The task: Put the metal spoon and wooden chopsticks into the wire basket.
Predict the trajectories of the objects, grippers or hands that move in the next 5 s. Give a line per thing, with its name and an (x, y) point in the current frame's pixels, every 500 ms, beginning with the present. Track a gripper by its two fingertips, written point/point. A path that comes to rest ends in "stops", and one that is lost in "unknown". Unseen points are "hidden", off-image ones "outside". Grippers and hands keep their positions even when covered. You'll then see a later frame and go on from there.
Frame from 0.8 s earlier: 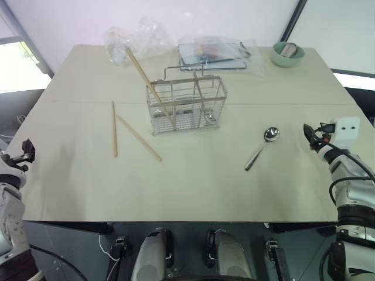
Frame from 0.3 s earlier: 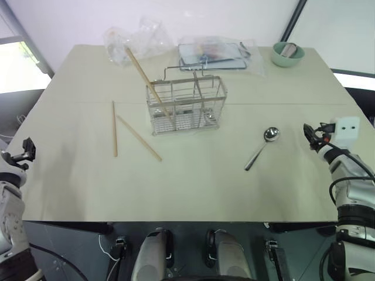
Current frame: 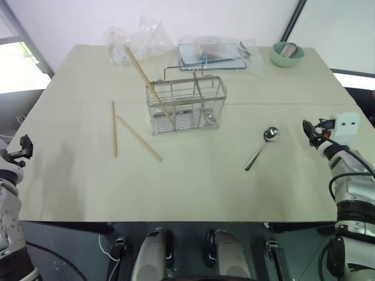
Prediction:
metal spoon: (262, 149) (260, 148) (256, 146) (258, 147) (246, 150) (227, 42) (217, 71) (209, 94) stops
wooden chopstick: (115, 129) (112, 130) (108, 132) (110, 131) stops
left gripper: (26, 135)/(22, 138) (123, 95)/(98, 84) (192, 157)/(182, 133) (196, 154)/(185, 129) (195, 143)/(182, 120) (175, 112)/(161, 88) (175, 107)/(160, 84) (156, 85)/(135, 66) (114, 108)/(92, 104) (115, 127)/(96, 126) (113, 130)/(104, 130)
right gripper: (303, 121)/(305, 121) (278, 94)/(290, 82) (271, 148)/(261, 136) (264, 149)/(254, 140) (254, 148)/(251, 145) (222, 59)/(224, 56) (211, 66)/(217, 60) (215, 59)/(224, 50) (232, 87)/(233, 73) (236, 100)/(237, 86) (238, 99)/(240, 85)

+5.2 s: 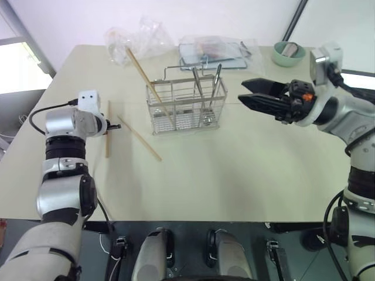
wooden chopstick: (108, 129) (81, 5) (126, 28) (161, 75) stops
wooden chopstick: (139, 138) (141, 138) (141, 138) (141, 138) (141, 138) (141, 138) (141, 138) (142, 123) (150, 82) (160, 53) (171, 79)
left gripper: (110, 130)/(106, 130) outside outside (170, 50)/(152, 49) outside (122, 114)/(102, 123) (131, 124)/(118, 130) (137, 109)/(134, 110) (150, 56)/(146, 56) (163, 14)/(159, 14) (170, 23)/(146, 19)
right gripper: (238, 97)/(241, 83) (240, 97)/(244, 85) (243, 94)/(249, 84) (246, 93)/(253, 83) (245, 92)/(251, 83) (240, 94)/(246, 84) (239, 100)/(245, 89) (239, 101)/(245, 90) (239, 101)/(245, 90) (241, 98)/(248, 89) (242, 96)/(249, 87)

